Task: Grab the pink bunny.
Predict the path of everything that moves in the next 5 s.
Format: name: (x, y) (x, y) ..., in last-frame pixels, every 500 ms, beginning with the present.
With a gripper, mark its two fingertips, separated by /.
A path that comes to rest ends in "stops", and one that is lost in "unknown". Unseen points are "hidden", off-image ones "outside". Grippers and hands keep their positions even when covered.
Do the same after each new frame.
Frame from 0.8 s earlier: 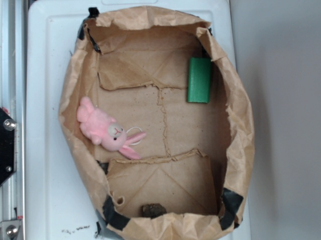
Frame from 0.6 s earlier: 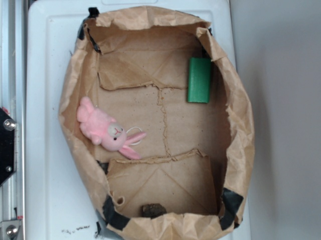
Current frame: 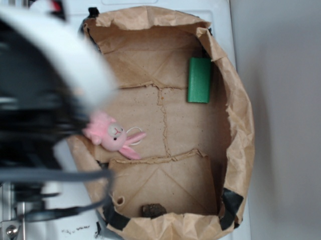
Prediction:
black robot gripper: (33, 167)/(35, 75) (130, 155)/(135, 77) (111, 157)/(110, 90) (103, 154)/(96, 92) (103, 156)/(94, 94) (106, 156)/(111, 96) (120, 148)/(130, 91) (116, 150)/(125, 95) (118, 149)/(132, 95) (119, 143)/(132, 91) (114, 146)/(130, 96)

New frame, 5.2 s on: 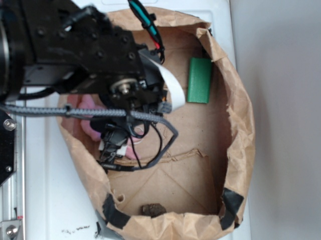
pink plush bunny: (106, 127) (106, 127) (106, 127) (106, 128) (106, 129) (109, 123) (113, 113) (117, 103) (125, 89) (131, 76) (134, 80)
black robot gripper: (111, 149)/(130, 99) (110, 155)/(125, 107) (111, 157)/(120, 111) (111, 156)/(115, 114) (112, 149)/(114, 123) (117, 142)/(118, 121) (124, 133)/(125, 112) (131, 125)/(132, 103) (142, 112)/(143, 87) (151, 100)/(152, 74) (155, 106)/(157, 77)

